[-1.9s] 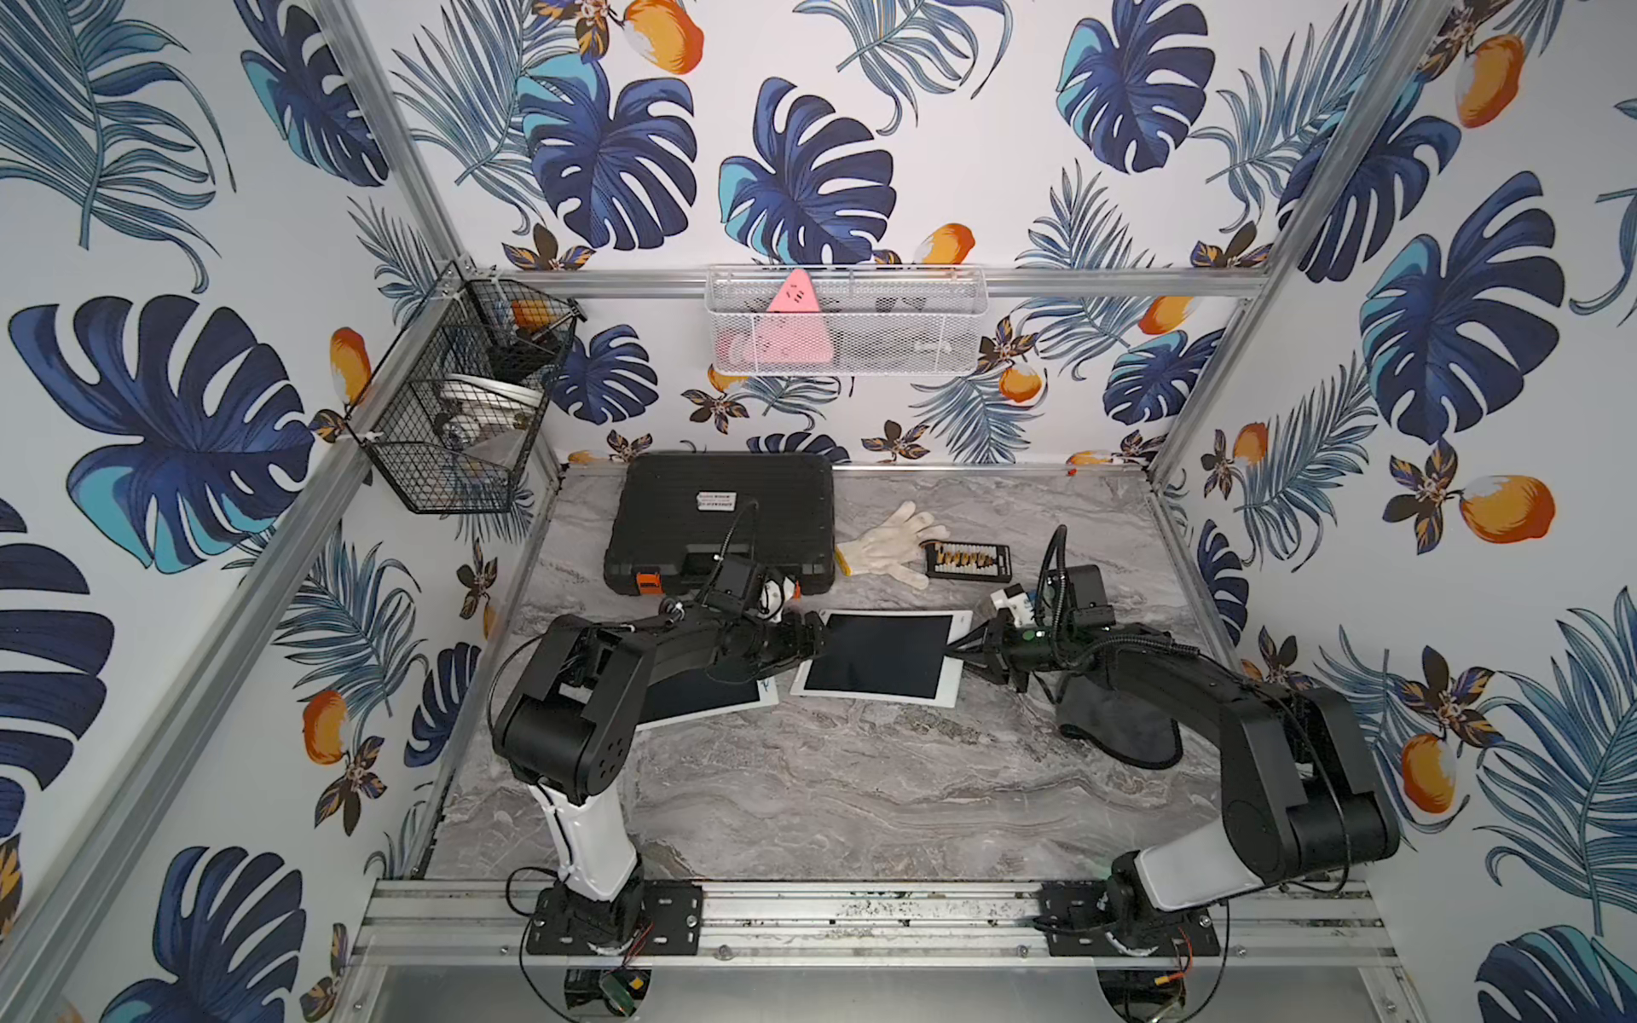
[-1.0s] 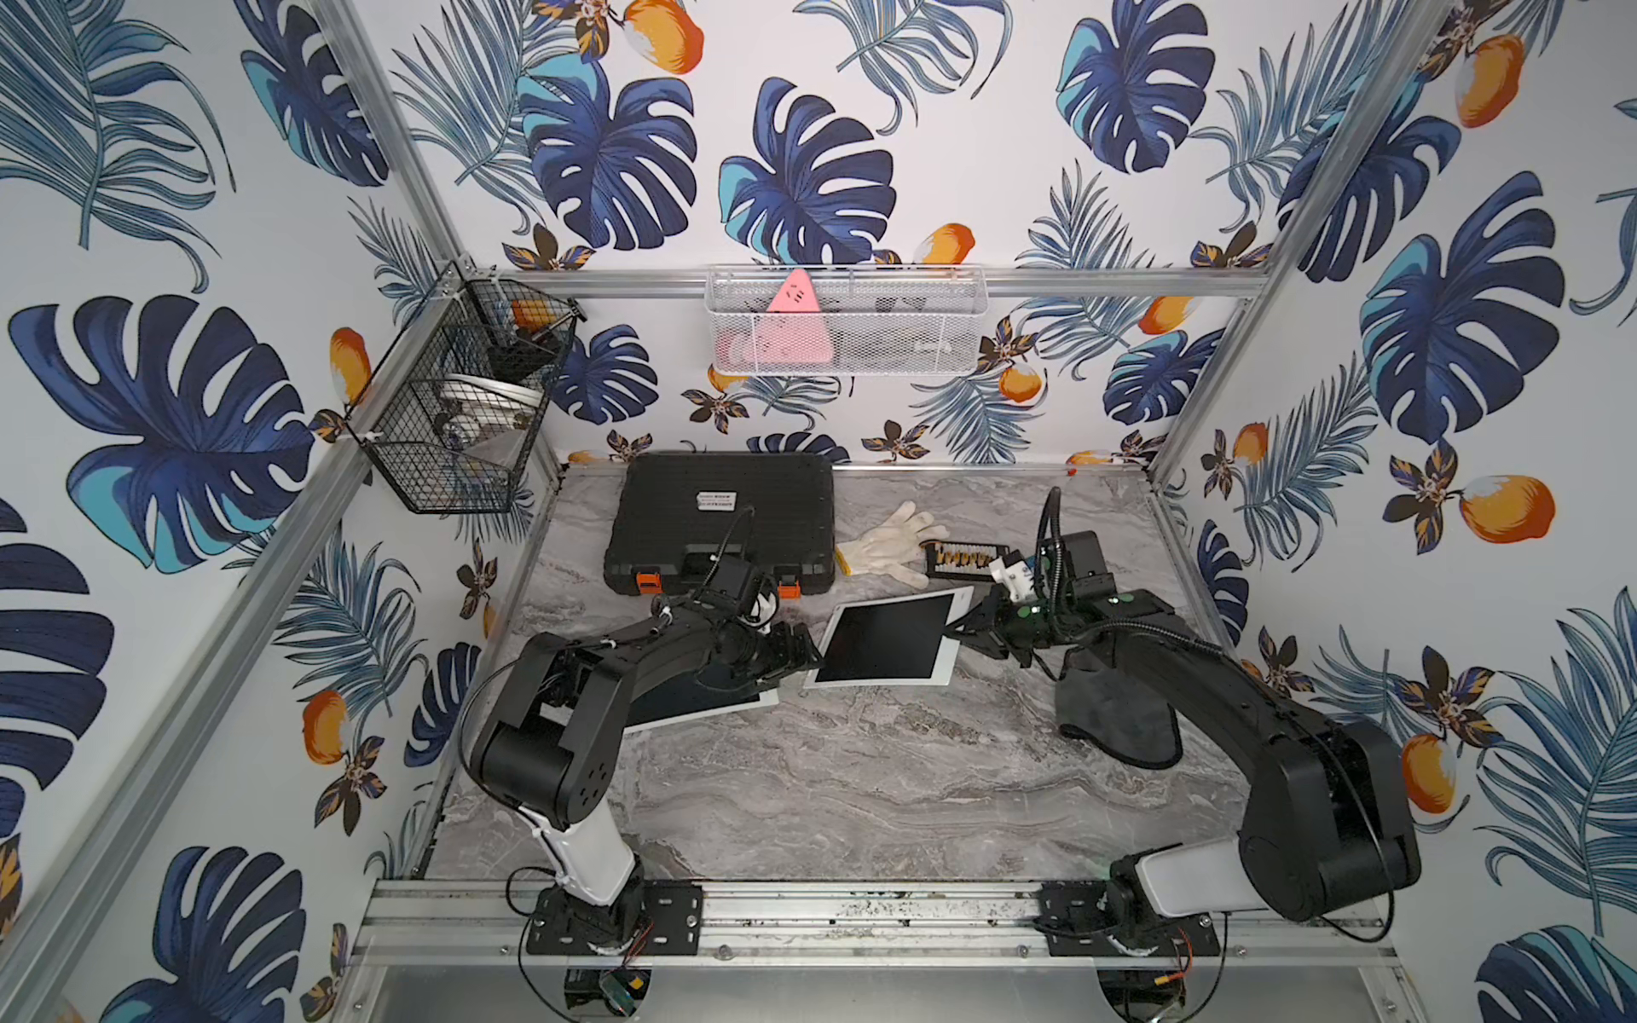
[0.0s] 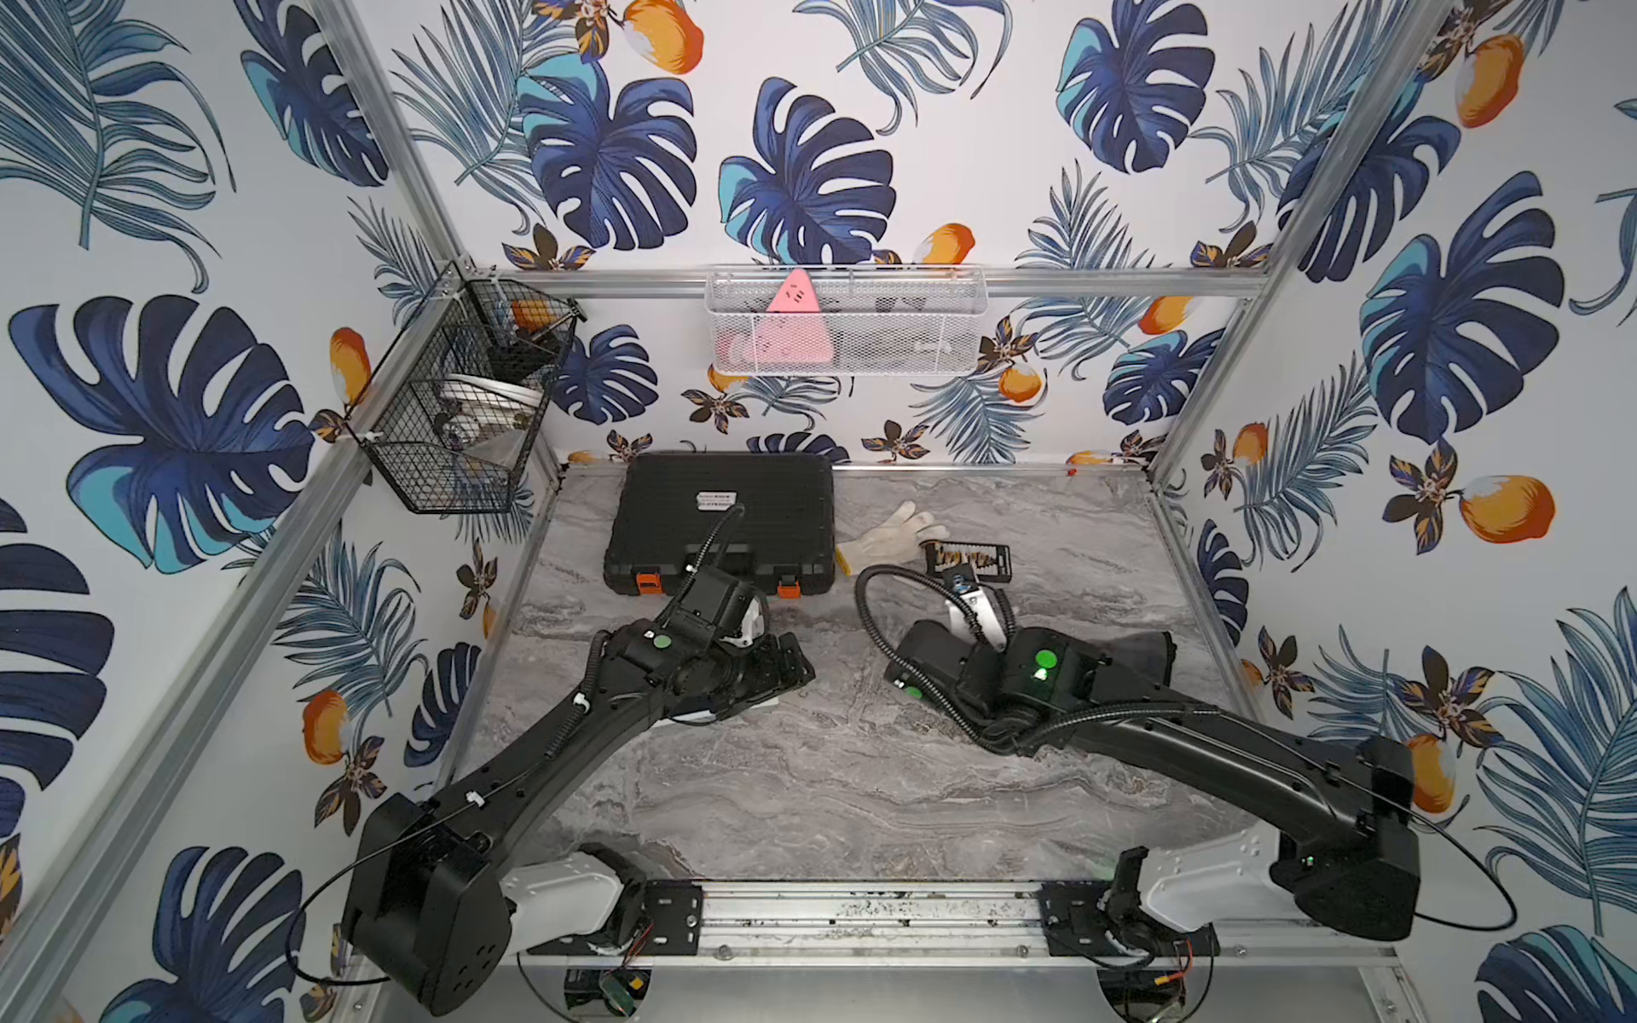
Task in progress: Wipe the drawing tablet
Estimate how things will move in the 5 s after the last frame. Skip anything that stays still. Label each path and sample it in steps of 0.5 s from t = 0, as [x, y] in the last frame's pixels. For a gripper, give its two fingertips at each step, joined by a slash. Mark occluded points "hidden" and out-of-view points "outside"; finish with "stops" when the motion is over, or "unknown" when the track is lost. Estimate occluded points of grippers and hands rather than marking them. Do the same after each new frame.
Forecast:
white-framed drawing tablet: [967, 632] [921, 652] [917, 676] [903, 705] [890, 726] [888, 729] [897, 730] [905, 727] [905, 717] stops
robot's left gripper: [763, 693]/[812, 670] [750, 699]/[801, 673] [735, 703]/[785, 675] [737, 705]/[786, 676] [744, 706]/[792, 678] [784, 757]/[839, 738] [825, 778]/[878, 762] [905, 780]/[958, 770] [910, 756]/[965, 745] [821, 721]/[872, 703] [778, 712]/[826, 691]
robot's right gripper: [984, 642]/[989, 641] [917, 704]/[920, 702] [903, 726]/[905, 724] [888, 763]/[889, 760] [862, 810]/[890, 759] [928, 674]/[990, 691] [901, 658]/[948, 689] [849, 638]/[888, 669] [876, 587]/[916, 615] [1099, 656]/[1139, 705] [1099, 684]/[1132, 733]

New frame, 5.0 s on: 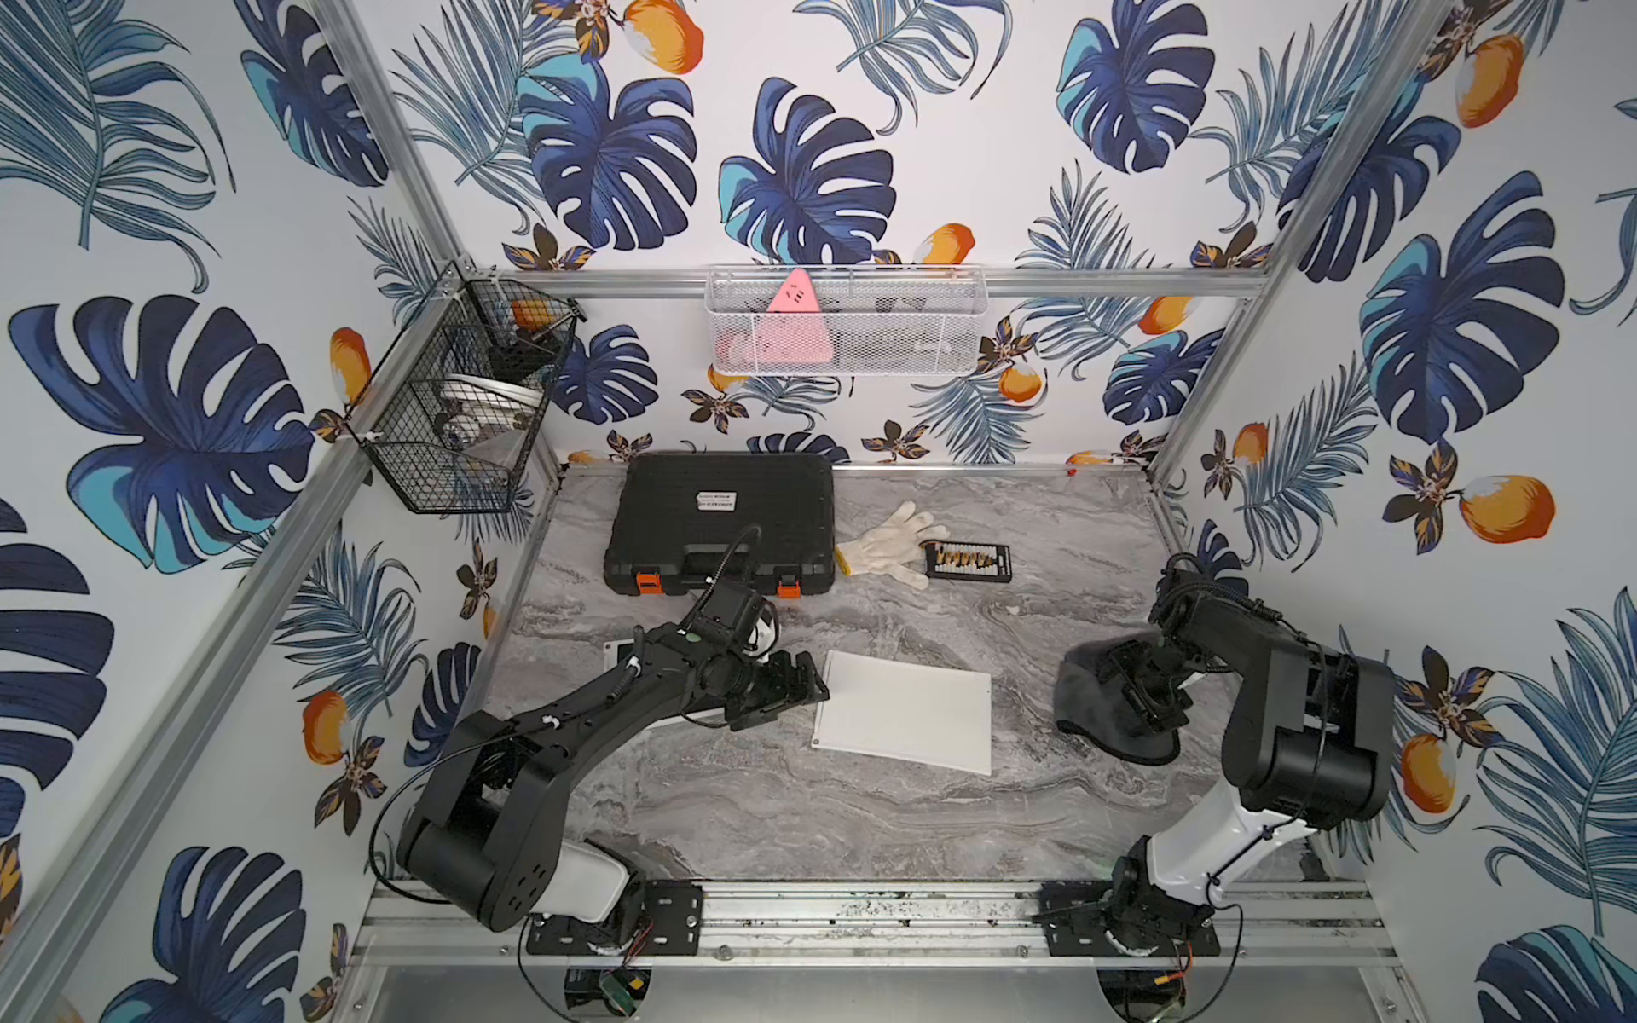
gray and blue cloth: [1118, 698] [1061, 652] [1008, 685] [964, 724] [962, 729] [936, 719] [911, 710] [960, 710] [951, 717] [989, 722] [983, 737]
robot's left gripper: [778, 712]/[826, 691] [766, 701]/[808, 687] [774, 699]/[804, 690] [807, 708]/[828, 706] [815, 713]/[828, 713] [816, 717]/[823, 717] [830, 713]/[834, 713] stops
robot's right gripper: [1099, 684]/[1132, 733] [1070, 640]/[1073, 643] [1013, 658]/[1017, 659] [965, 702]/[969, 703] [943, 714]/[970, 721] [867, 698]/[872, 699] [856, 692]/[860, 693] [988, 705]/[992, 707] [925, 703]/[930, 704] [986, 701]/[990, 703] [958, 720]/[962, 721]

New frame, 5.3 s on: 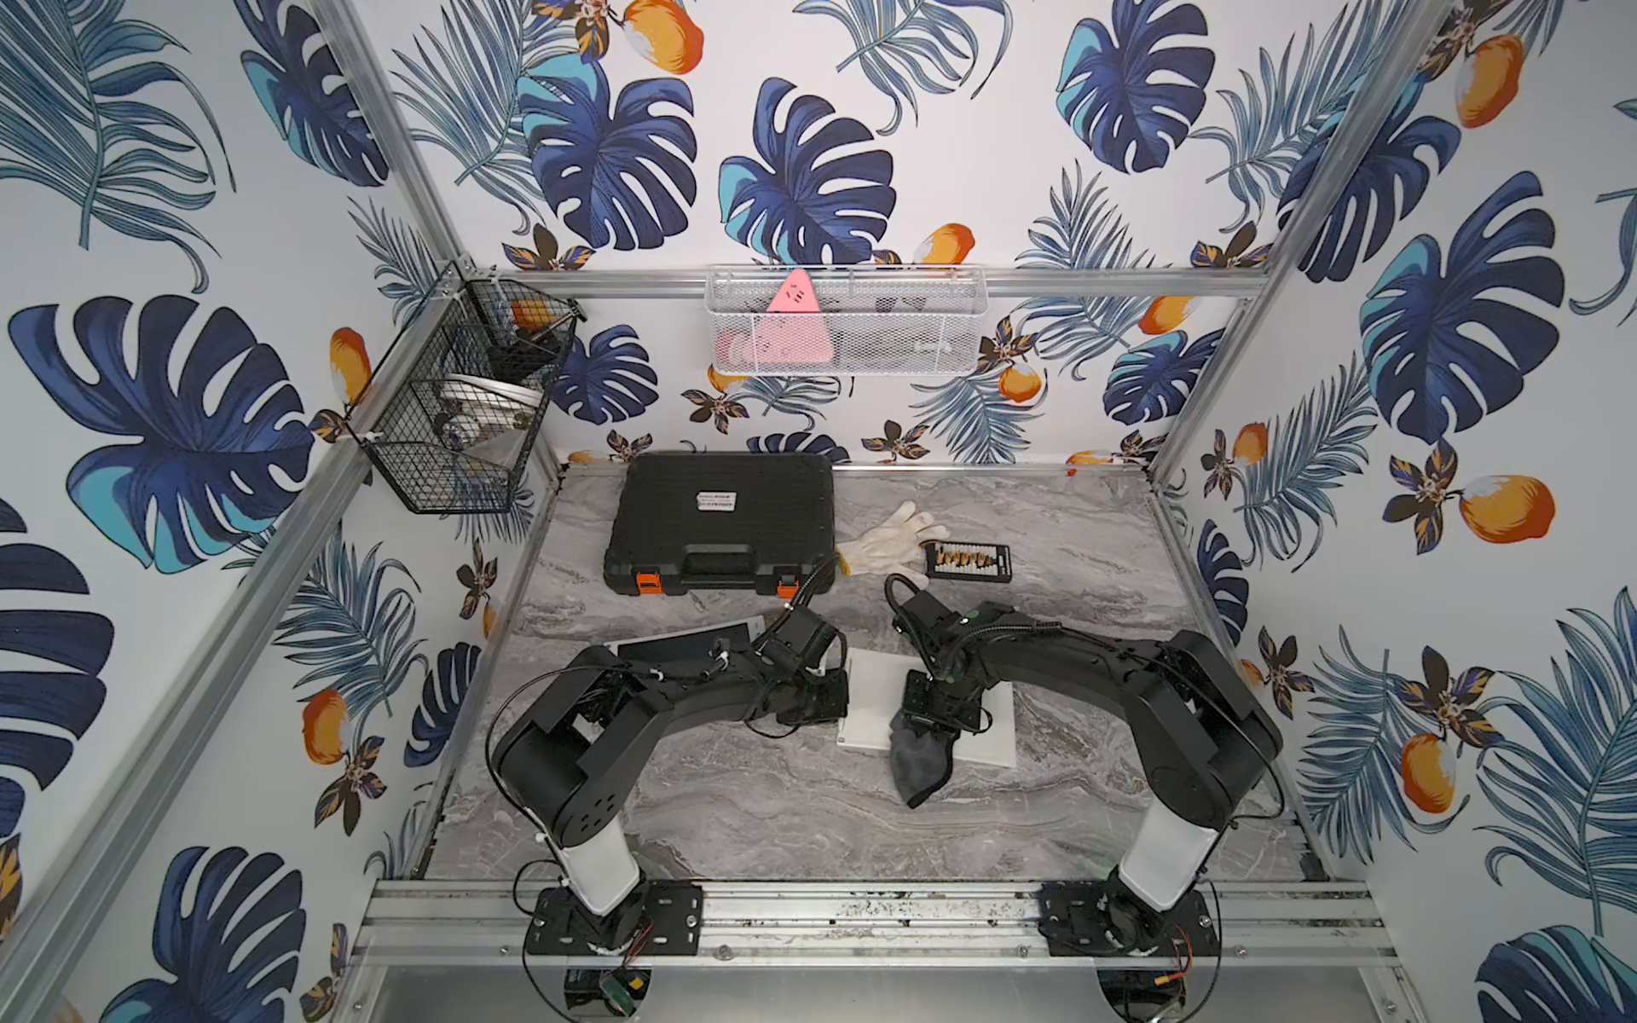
gray and blue cloth: [923, 752] [951, 754] [887, 749] [884, 741] [922, 737] [960, 733] [965, 719] [954, 701] [943, 683] [870, 683] [910, 725]
robot's right gripper: [921, 732]/[925, 734] [1000, 740]/[1004, 742] [861, 719]/[865, 721] [900, 729]/[904, 731] [1004, 734]/[1009, 736] [915, 722]/[919, 724] [973, 712]/[977, 714] [857, 654]/[861, 655] [927, 662]/[931, 664] [866, 662]/[870, 664] [989, 702]/[993, 704]

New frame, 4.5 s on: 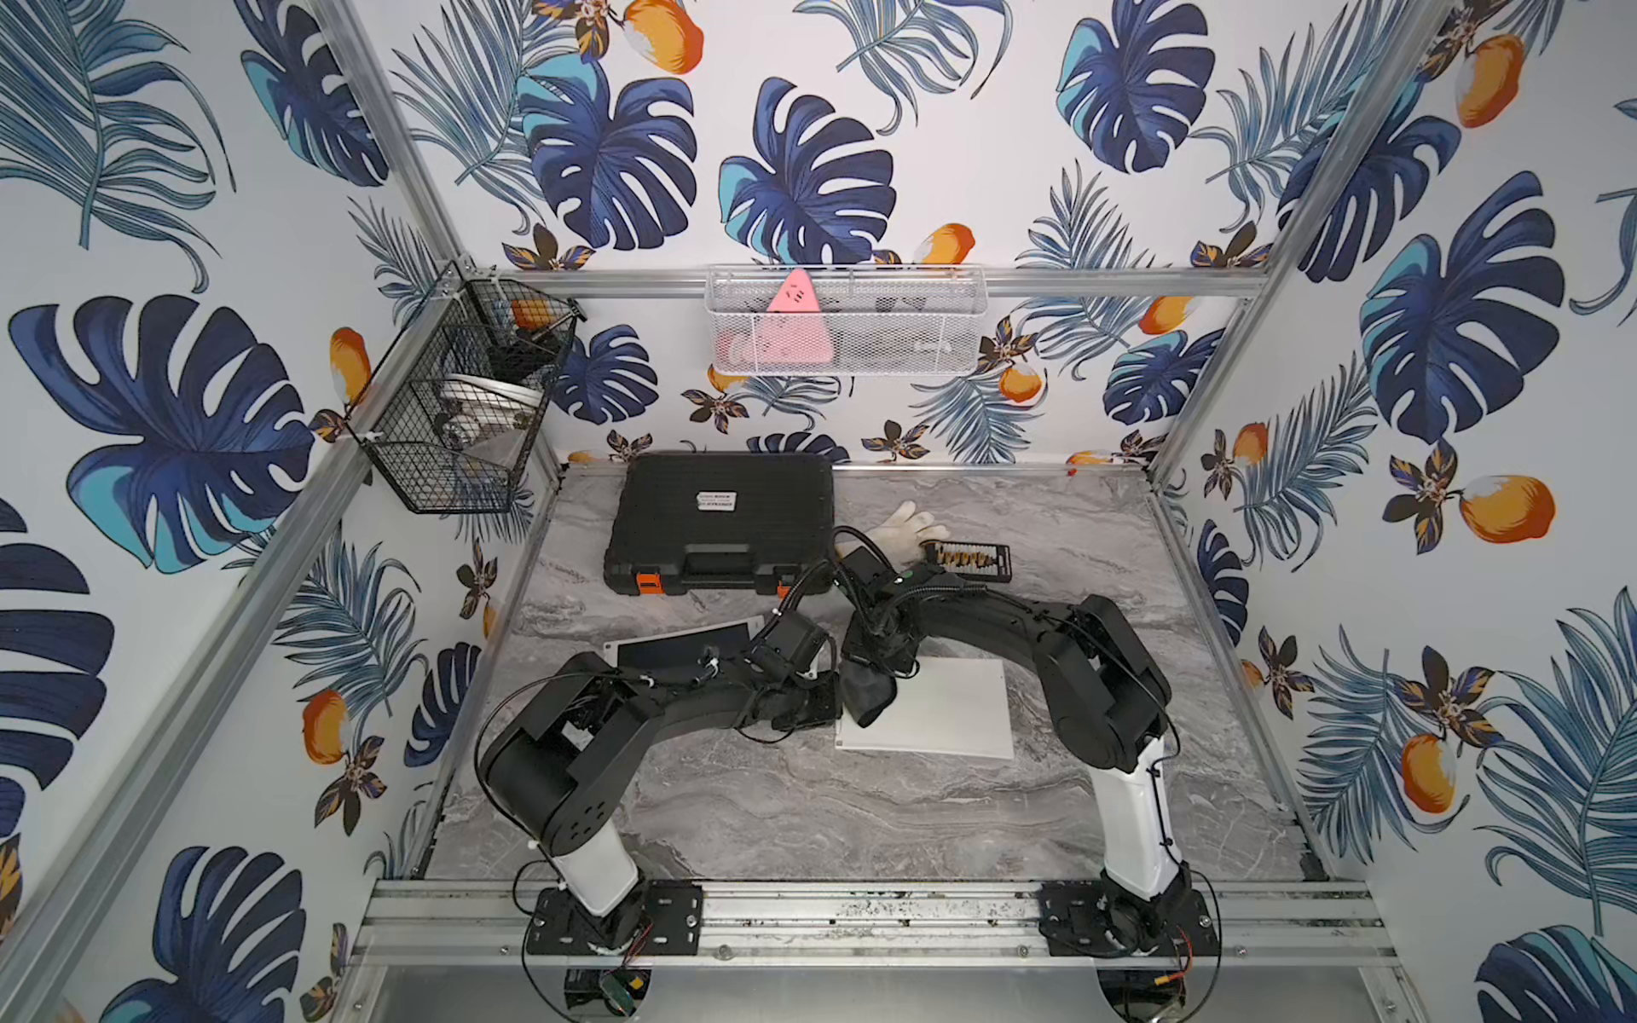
gray and blue cloth: [870, 683] [910, 725] [963, 741] [1032, 728] [1086, 715] [1095, 712] [1092, 717] [1082, 711] stops
robot's left gripper: [833, 715]/[836, 715] [832, 716]/[835, 715] [834, 721]/[837, 721] [834, 721]/[837, 721] [835, 721]/[837, 720] [836, 721]/[838, 720] [828, 722]/[843, 717] [812, 721]/[854, 705] [809, 748]/[854, 727] [829, 738]/[870, 717] [832, 722]/[870, 705]
robot's right gripper: [866, 662]/[870, 664] [989, 702]/[993, 704] [867, 713]/[871, 715] [960, 712]/[964, 715] [1073, 704]/[1077, 707] [1080, 703]/[1084, 706] [1072, 682]/[1108, 709] [1049, 659]/[1102, 693] [967, 733]/[1019, 755] [899, 763]/[946, 783] [958, 697]/[992, 719]

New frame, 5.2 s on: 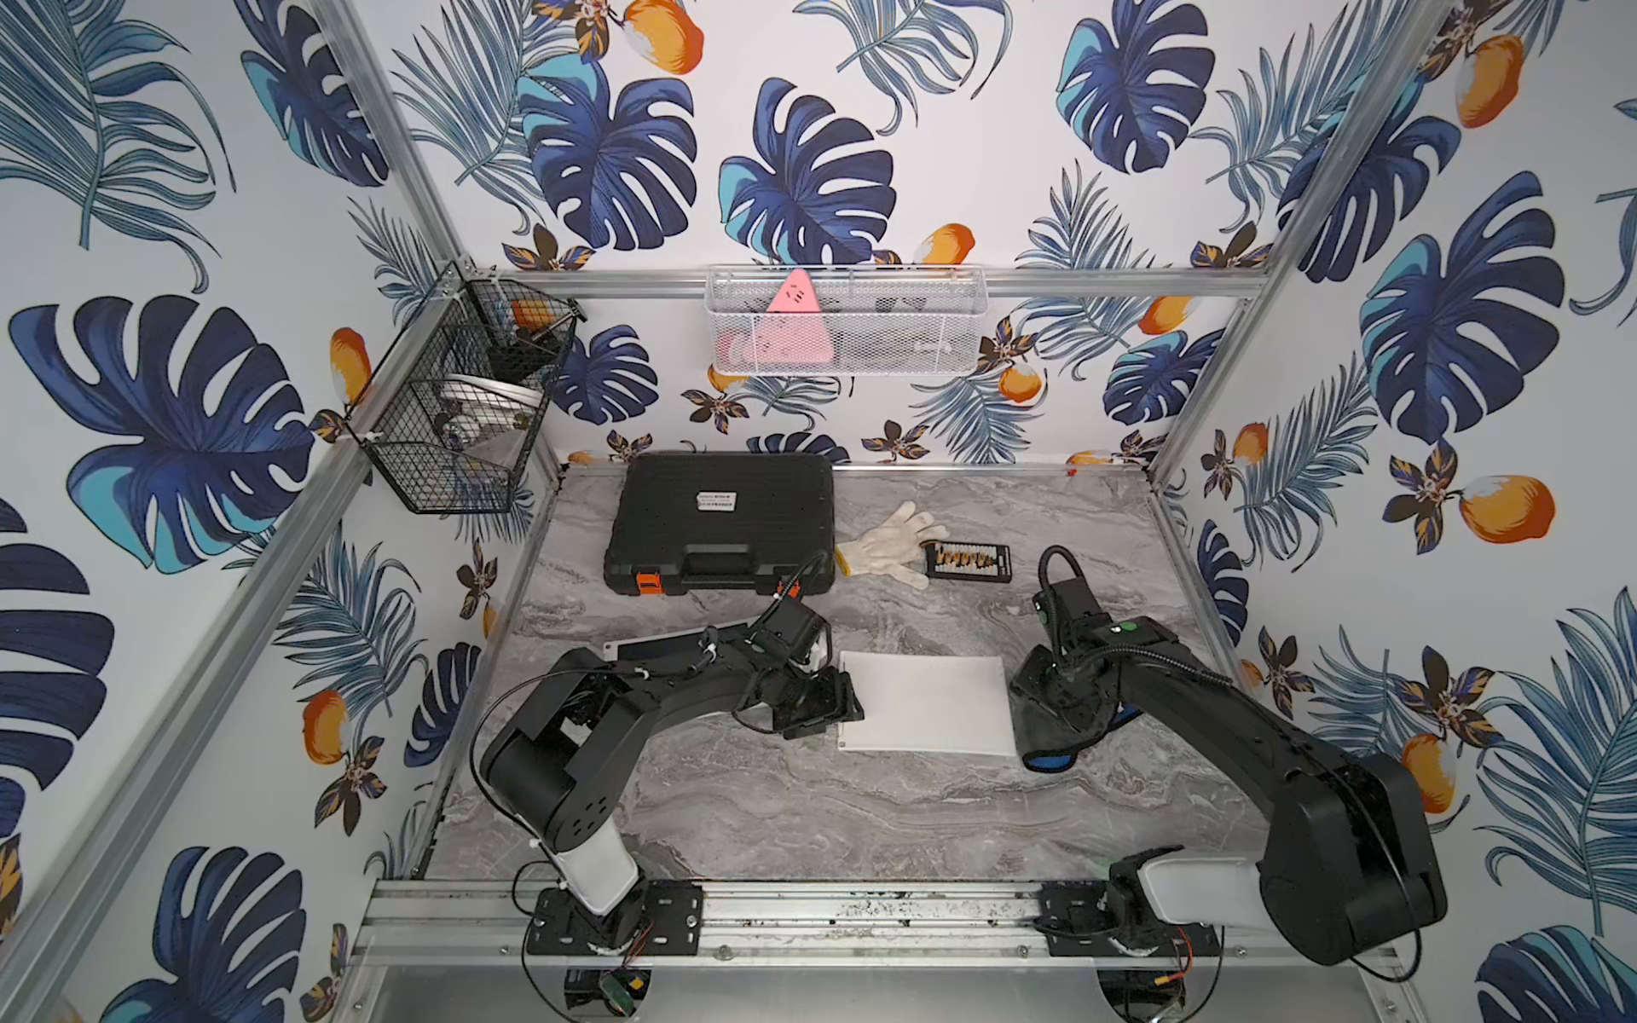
white-framed drawing tablet: [926, 703] [934, 701] [940, 697] [1011, 681] [977, 682] [938, 686] [944, 685] [949, 683] [949, 683] [946, 683] [954, 651]
gray and blue cloth: [1077, 711] [1064, 692] [1000, 680] [1056, 670] [1020, 666] [979, 665] [985, 665] [1102, 668] [1108, 734] stops
robot's left gripper: [827, 724]/[863, 711] [844, 724]/[871, 718] [847, 723]/[867, 720] [848, 722]/[867, 719] [842, 706]/[875, 702] [847, 688]/[877, 688] [849, 691]/[867, 693] [856, 677]/[872, 678] [846, 663]/[881, 664] [763, 650]/[807, 639] [637, 679]/[690, 651]
robot's right gripper: [1014, 692]/[1047, 716] [1036, 706]/[1039, 708] [927, 668]/[928, 668] [1005, 644]/[1007, 644] [957, 651]/[958, 652] [914, 664]/[916, 665] [927, 660]/[927, 661] [1049, 641]/[1050, 642] [1026, 721]/[1059, 742] [932, 737]/[954, 746] [901, 665]/[915, 674]

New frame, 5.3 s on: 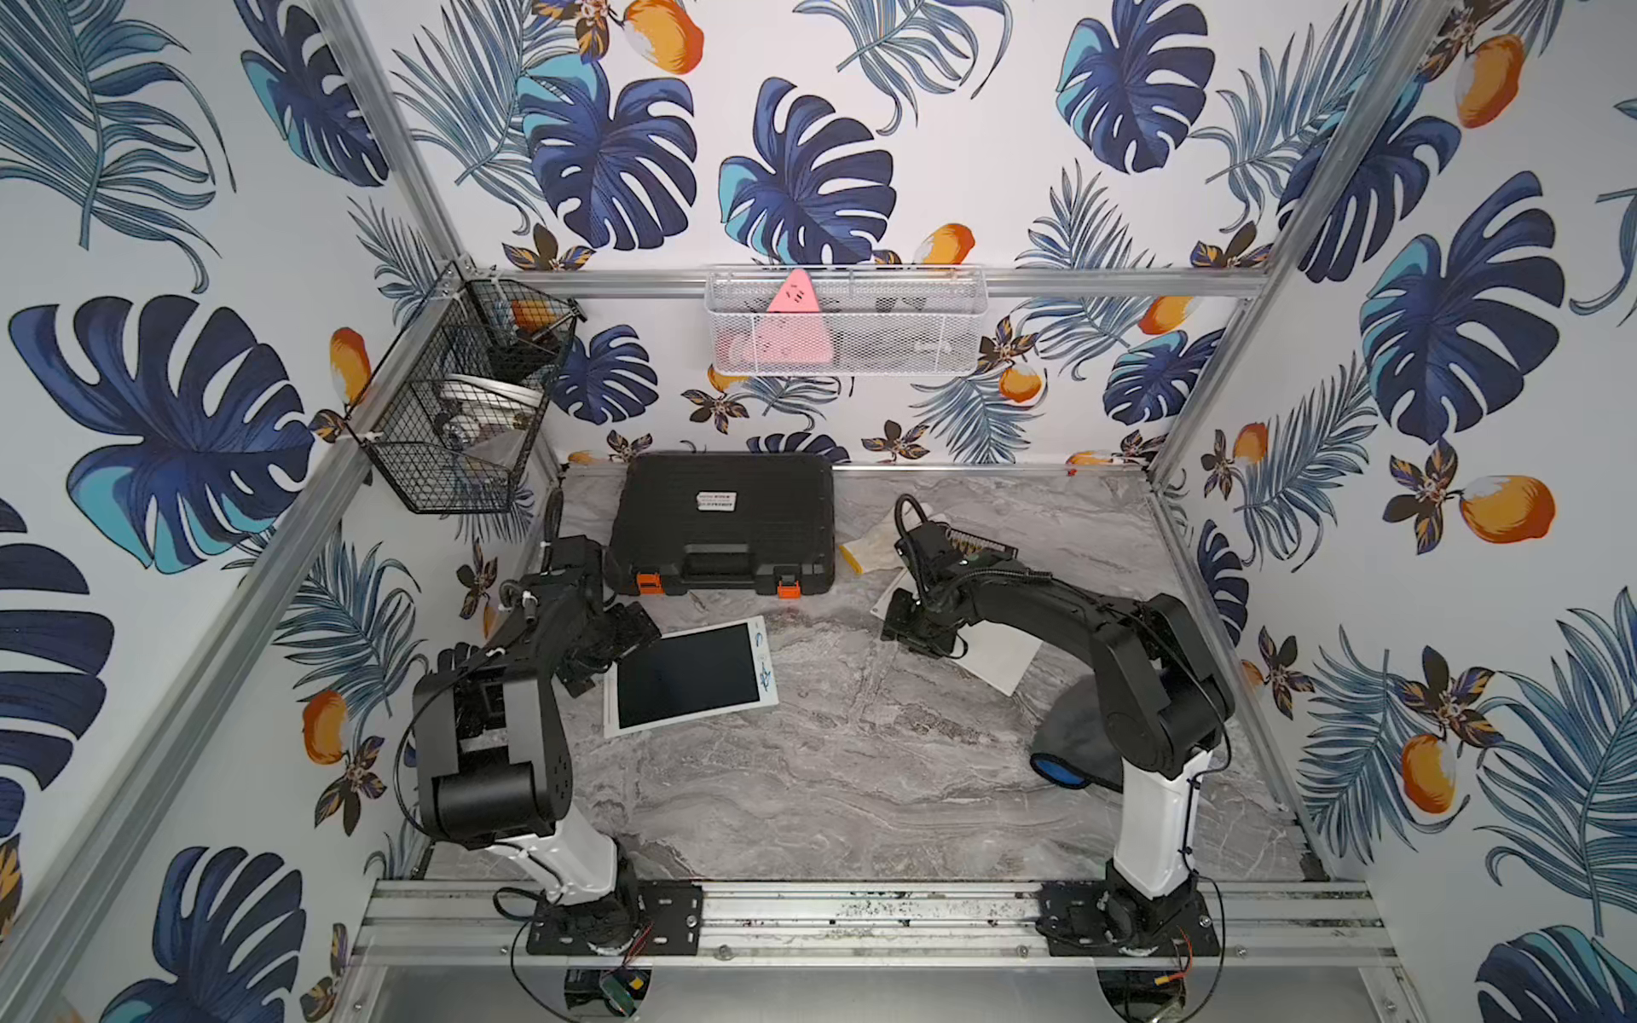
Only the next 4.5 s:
white-framed drawing tablet with blue marks: [691, 673] [691, 673] [699, 677] [772, 711] [828, 735] stops
gray and blue cloth: [1110, 731] [1110, 731] [1110, 731] [1110, 731] [1110, 731] [1110, 731] [1077, 724] [1088, 711] [1088, 721] [1083, 731]
robot's left gripper: [590, 679]/[642, 639] [599, 677]/[646, 637] [611, 667]/[660, 631] [687, 713]/[737, 682] [729, 736]/[783, 707] stops
robot's right gripper: [880, 636]/[907, 647] [762, 659]/[794, 675] [748, 662]/[777, 681] [835, 693]/[866, 714] [920, 703]/[955, 724] [1044, 731]/[1079, 749] [1011, 732]/[1013, 733] [1088, 669]/[1090, 671] [1088, 719]/[1090, 720] [1038, 745]/[1073, 762]

